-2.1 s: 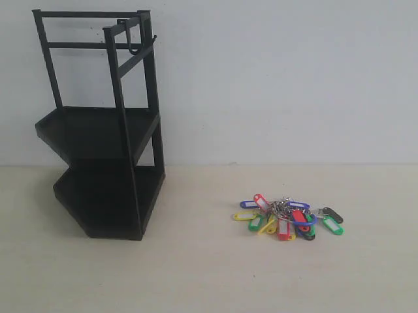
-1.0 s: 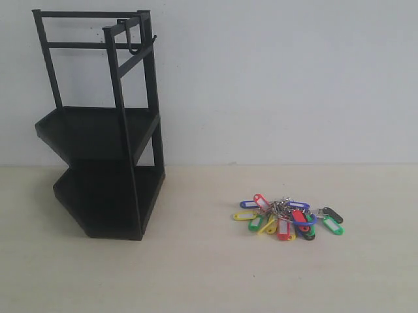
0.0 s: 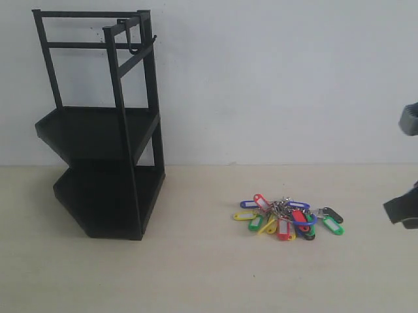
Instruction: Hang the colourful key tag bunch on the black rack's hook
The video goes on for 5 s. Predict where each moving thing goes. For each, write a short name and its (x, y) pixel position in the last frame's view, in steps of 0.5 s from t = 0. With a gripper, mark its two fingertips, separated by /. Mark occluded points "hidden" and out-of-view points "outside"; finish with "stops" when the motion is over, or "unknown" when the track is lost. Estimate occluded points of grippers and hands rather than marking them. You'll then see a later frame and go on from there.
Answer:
colourful key tag bunch: (288, 218) (288, 218) (288, 218) (288, 218) (288, 218) (293, 219) (301, 211) (313, 181) (299, 183) (291, 176) (268, 160)
robot's right gripper: (409, 215)/(417, 213) (305, 222)/(325, 210) (284, 224)/(300, 208) (283, 225)/(300, 209) (285, 233)/(301, 216) (287, 230)/(297, 220) (297, 175)/(299, 173) (319, 132)/(322, 130) (304, 133)/(306, 132) (285, 123)/(287, 122) (273, 111)/(275, 110)

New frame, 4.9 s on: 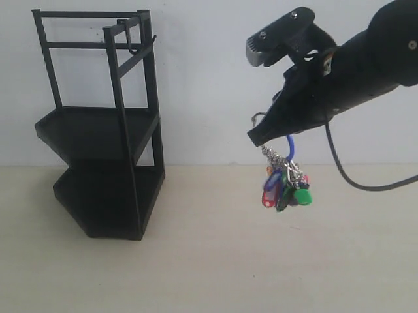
colourful key tag bunch: (283, 167) (221, 127) (182, 93) (157, 88) (153, 104) (140, 109) (143, 108) stops
robot's right gripper: (277, 119)/(279, 118) (222, 63)/(224, 62) (193, 38)/(195, 37) (154, 41)/(156, 40) (151, 57)/(157, 54) (146, 71)/(169, 58) (194, 114)/(202, 110) (270, 186)/(270, 186) (270, 190)/(270, 190) (303, 297)/(303, 296) (341, 276)/(342, 275)

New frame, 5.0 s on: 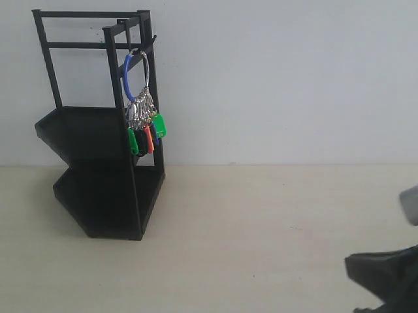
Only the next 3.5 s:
robot's right gripper: (341, 276)/(342, 275) outside outside outside outside stops

